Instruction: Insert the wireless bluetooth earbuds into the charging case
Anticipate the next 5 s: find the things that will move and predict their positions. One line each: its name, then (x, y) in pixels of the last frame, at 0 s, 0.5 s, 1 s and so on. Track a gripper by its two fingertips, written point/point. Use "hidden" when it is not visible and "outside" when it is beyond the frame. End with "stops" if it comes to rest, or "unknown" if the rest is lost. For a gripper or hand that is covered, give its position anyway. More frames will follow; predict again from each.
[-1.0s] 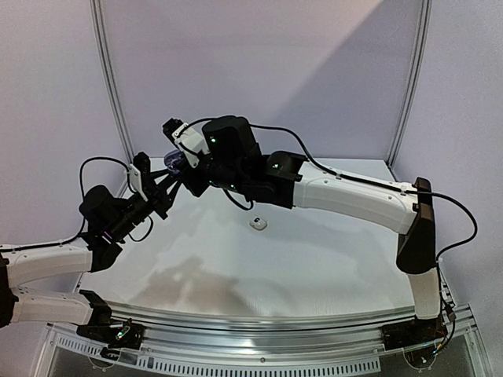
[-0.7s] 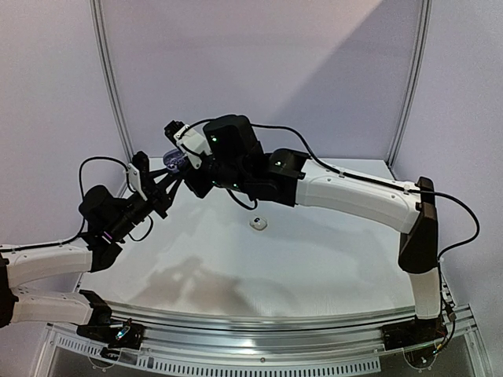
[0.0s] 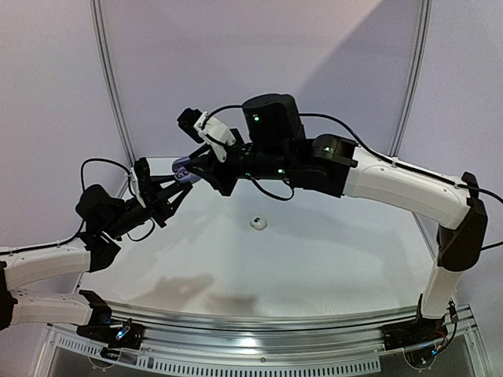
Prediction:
blue-grey earbud charging case: (186, 170) (194, 181) (196, 185) (196, 185) (196, 185) (196, 186) (196, 185) (194, 181) stops
robot's left gripper: (186, 177)/(191, 184) (193, 186)/(196, 196) (195, 190)/(197, 200) (195, 190)/(197, 200) (195, 190)/(197, 200) (196, 191)/(197, 200) (196, 191)/(197, 200) (193, 187)/(195, 196) (191, 182)/(193, 191) stops
robot's right gripper: (187, 166)/(192, 158) (188, 173)/(191, 165) (183, 187)/(184, 180) (183, 186)/(185, 178) (181, 183)/(183, 176) (185, 185)/(187, 180) (186, 182)/(186, 181) (182, 178)/(182, 177) (181, 180)/(182, 177) (181, 184)/(184, 175) (179, 154)/(186, 141)

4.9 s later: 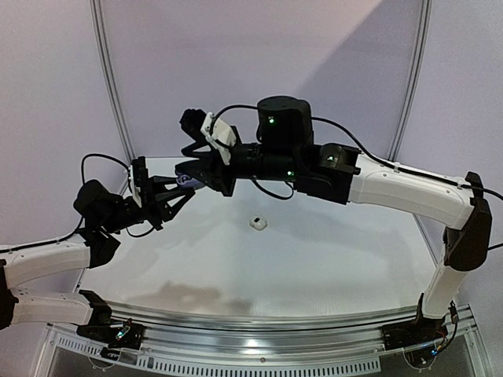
blue-grey earbud charging case: (191, 177) (196, 189) (198, 192) (197, 185) (192, 181) (192, 179) (227, 202) (236, 241) (237, 257) stops
robot's left gripper: (191, 181)/(193, 190) (195, 191)/(197, 203) (195, 190)/(199, 201) (196, 189)/(196, 196) (193, 185)/(191, 191) (193, 184)/(190, 190) (182, 170)/(195, 180) (181, 176)/(196, 183) (180, 177)/(196, 183) (164, 179)/(187, 179) (134, 193)/(162, 189)
robot's right gripper: (178, 167)/(184, 153) (191, 123)/(202, 113) (192, 190)/(201, 175) (204, 175)/(215, 154) (197, 178)/(202, 167) (196, 180)/(198, 174) (234, 192)/(239, 190) (237, 244)/(243, 245) (229, 245)/(250, 251) (283, 189)/(308, 199) (373, 193)/(398, 206)

